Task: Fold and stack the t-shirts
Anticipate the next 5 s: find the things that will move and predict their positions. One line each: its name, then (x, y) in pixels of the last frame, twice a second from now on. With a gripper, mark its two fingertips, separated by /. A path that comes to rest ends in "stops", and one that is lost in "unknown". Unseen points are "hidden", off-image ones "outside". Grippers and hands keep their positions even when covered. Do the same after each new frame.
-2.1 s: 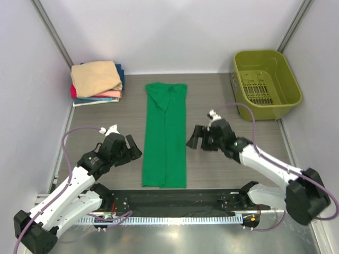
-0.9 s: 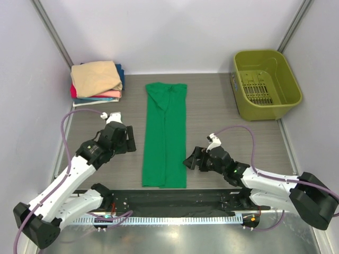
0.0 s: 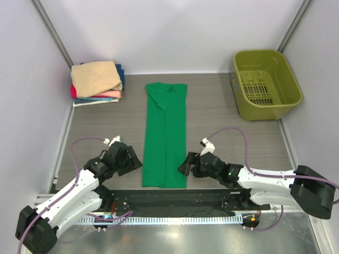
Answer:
green t-shirt: (165, 135) (165, 135) (165, 135) (165, 135) (166, 132) (167, 121) (167, 117) stops
robot's left gripper: (131, 169)/(141, 164) (137, 180)/(144, 176) (140, 183)/(145, 180) (144, 181)/(144, 181) (146, 170)/(146, 170) (148, 149)/(148, 149) (147, 129)/(147, 129) (148, 121)/(149, 121) (145, 99)/(152, 94) (139, 141)/(146, 136) (144, 146)/(150, 142)
robot's right gripper: (179, 169)/(191, 170) (176, 181)/(184, 182) (179, 184)/(185, 185) (184, 185)/(184, 185) (187, 175)/(187, 175) (190, 147)/(190, 147) (189, 126)/(189, 126) (186, 119)/(187, 119) (186, 91)/(197, 95) (183, 144)/(194, 146) (185, 145)/(188, 146)

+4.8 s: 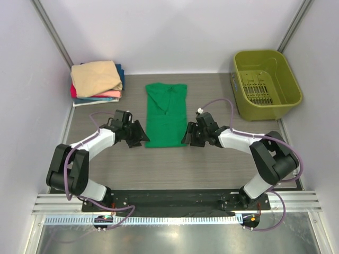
green t-shirt: (166, 115) (167, 115) (168, 116) (167, 124) (167, 137) (166, 134) (166, 130) (166, 127) (165, 124) stops
robot's left gripper: (142, 144)/(149, 140) (145, 148)/(152, 144) (152, 144)/(152, 144) (153, 156)/(153, 156) (147, 166)/(148, 166) (146, 156)/(146, 156) (145, 133)/(145, 133) (146, 121)/(146, 121) (145, 110)/(147, 109) (139, 113)/(148, 108) (145, 113)/(151, 110)
robot's right gripper: (182, 142)/(190, 144) (186, 145)/(187, 145) (186, 145)/(186, 145) (190, 151)/(190, 151) (190, 164)/(190, 164) (191, 150)/(191, 150) (193, 130)/(193, 130) (190, 119)/(190, 119) (184, 108)/(188, 109) (189, 118)/(202, 120) (194, 132)/(206, 134)

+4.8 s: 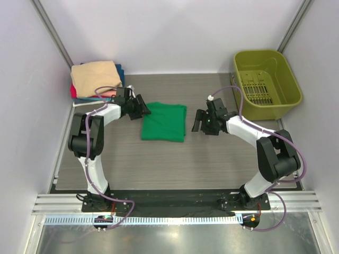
green t-shirt: (164, 122) (165, 121) (161, 114) (145, 102) (123, 81) (111, 73) (105, 73) (100, 74) (97, 72) stops
robot's left gripper: (142, 116)/(150, 112) (152, 111)/(155, 109) (156, 106)/(156, 106) (142, 85)/(142, 85) (120, 59)/(121, 58) (104, 51)/(105, 51) (94, 56)/(94, 56) (83, 63)/(83, 63) (79, 60)/(79, 60) (74, 62)/(82, 55) (80, 65)/(92, 55)
robot's right gripper: (193, 130)/(206, 133) (195, 133)/(207, 135) (197, 139)/(209, 141) (188, 147)/(198, 150) (182, 147)/(191, 148) stops

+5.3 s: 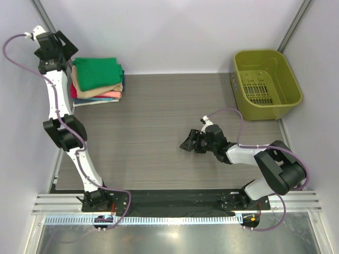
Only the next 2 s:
robot's left gripper: (59, 59)/(73, 47) (66, 80)/(81, 67) (86, 122)/(103, 113) (96, 135)/(112, 129) (105, 131)/(122, 129)

